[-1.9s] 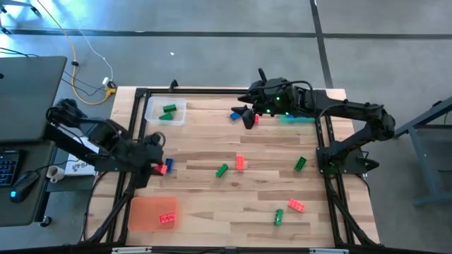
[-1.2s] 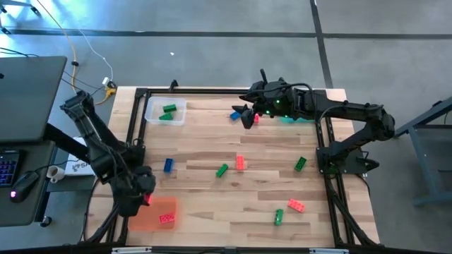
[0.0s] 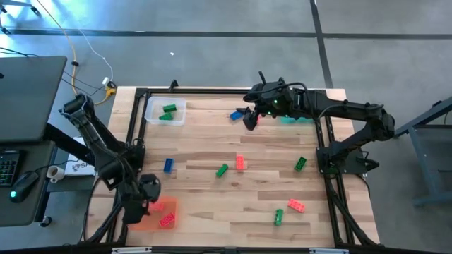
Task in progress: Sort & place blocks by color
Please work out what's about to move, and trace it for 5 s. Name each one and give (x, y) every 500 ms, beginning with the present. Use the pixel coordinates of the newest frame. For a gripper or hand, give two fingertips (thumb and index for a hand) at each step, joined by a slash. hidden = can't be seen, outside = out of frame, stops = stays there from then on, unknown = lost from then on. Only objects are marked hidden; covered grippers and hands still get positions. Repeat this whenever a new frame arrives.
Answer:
blue block: (237, 114) (237, 114) (237, 114) (237, 114) (237, 114) (237, 114) (237, 114) (237, 114) (237, 114) (237, 111) (239, 103)
human hand: outside outside outside outside (264, 247)/(258, 234) (256, 242)/(248, 229) (255, 246)/(248, 235) (255, 247)/(249, 235) (256, 246)/(251, 235) (260, 251)/(255, 241) (266, 253)/(261, 246)
robot's left gripper: (154, 204)/(150, 215) (172, 169)/(171, 179) (185, 142)/(188, 151) (186, 130)/(191, 138) stops
robot's right gripper: (237, 109)/(243, 99) (242, 95)/(248, 85) (247, 83)/(252, 71) (242, 99)/(242, 86) (240, 111)/(238, 100) (235, 107)/(232, 96) (240, 118)/(235, 109) (238, 121)/(234, 111) (240, 120)/(237, 112) (242, 119)/(241, 115) (241, 108)/(241, 104)

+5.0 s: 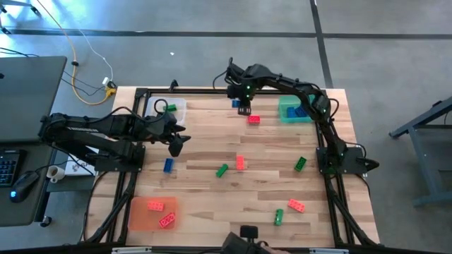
blue block: (239, 103) (250, 105) (265, 105) (280, 103) (287, 103) (287, 106) (285, 108) stops
robot's right gripper: (241, 108)/(241, 104) (253, 108)/(254, 104) (266, 109)/(267, 105) (282, 106)/(285, 103) (291, 107)/(296, 105) (291, 108)/(296, 107) (291, 110)/(296, 109) (289, 110)/(297, 108) (288, 105)/(297, 102) (277, 112)/(286, 111) (268, 127)/(277, 125)

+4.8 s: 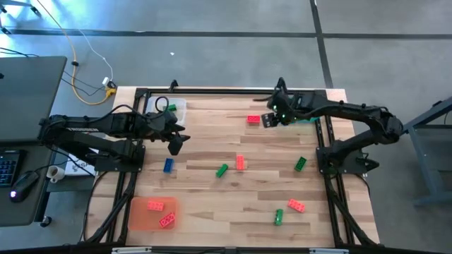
robot's left gripper: (185, 129)/(190, 137) (178, 139)/(184, 144) (175, 141)/(181, 146) (188, 148)/(195, 153) (210, 154)/(215, 157) (213, 147)/(219, 150) (214, 152)/(221, 157) (219, 160)/(226, 165) (218, 164)/(226, 169) (216, 166)/(224, 171) (220, 168)/(221, 170)
robot's right gripper: (270, 121)/(279, 120) (266, 130)/(275, 128) (263, 136)/(271, 133) (250, 132)/(257, 127) (251, 128)/(258, 122) stops

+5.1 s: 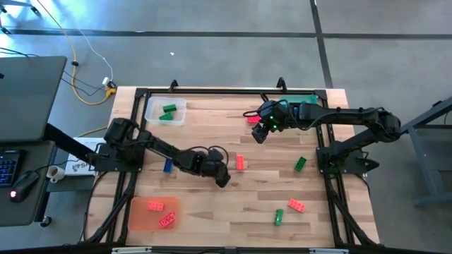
robot's left gripper: (220, 168)/(222, 170) (210, 148)/(212, 150) (186, 117)/(189, 118) (170, 104)/(173, 106) (168, 108)/(170, 110) (167, 109)/(170, 110) (169, 108)/(173, 110) (168, 107)/(175, 111) (169, 105)/(176, 108) (173, 90)/(180, 93) (174, 86)/(181, 89)
robot's right gripper: (252, 129)/(258, 122) (252, 129)/(258, 122) (251, 120)/(257, 114) (252, 106)/(260, 102) (255, 99)/(263, 96) (255, 98)/(263, 95) (255, 98)/(263, 95) (255, 93)/(263, 90) (254, 84)/(262, 79) (256, 76)/(264, 71) (251, 67)/(259, 60)

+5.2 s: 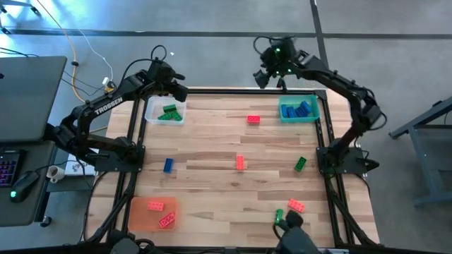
red block: (254, 119) (254, 119) (254, 119) (254, 119) (254, 119) (253, 117) (242, 115) (230, 111) (233, 100) (244, 90) hidden
robot's left gripper: (174, 86)/(181, 89) (174, 86)/(181, 89) (174, 86)/(181, 89) (174, 86)/(181, 89) (174, 86)/(181, 89) (174, 86)/(181, 89) (177, 87)/(183, 92) (183, 92)/(188, 96) (193, 91)/(197, 96) (210, 90)/(212, 97) (217, 89)/(218, 97)
robot's right gripper: (252, 76)/(259, 68) (253, 101)/(256, 92) (256, 118)/(257, 108) (256, 122)/(257, 113) (257, 125)/(258, 116) (257, 123)/(258, 119) (247, 121)/(248, 117) (231, 117)/(232, 112) (235, 106)/(237, 101) (252, 99)/(255, 93) (254, 111)/(256, 105)

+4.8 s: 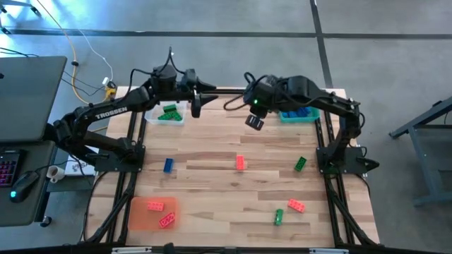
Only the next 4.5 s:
red block: hidden (252, 111) (245, 113) (237, 116) (229, 116) (224, 114) (222, 112) (212, 133) (196, 158) (179, 183)
robot's left gripper: (216, 88)/(218, 96) (217, 90)/(219, 99) (219, 94)/(221, 105) (226, 108)/(225, 121) (228, 108)/(228, 123) (227, 104)/(228, 118) (228, 109)/(228, 115) (221, 126)/(221, 131) (197, 160)/(197, 165) (180, 182)/(181, 186)
robot's right gripper: (253, 105)/(256, 100) (253, 117)/(256, 112) (242, 113)/(244, 109) (236, 123)/(236, 117) (228, 126)/(229, 120) (221, 124)/(221, 119) (221, 122)/(221, 116) (222, 124)/(223, 113) (224, 116)/(226, 105) (225, 113)/(227, 102)

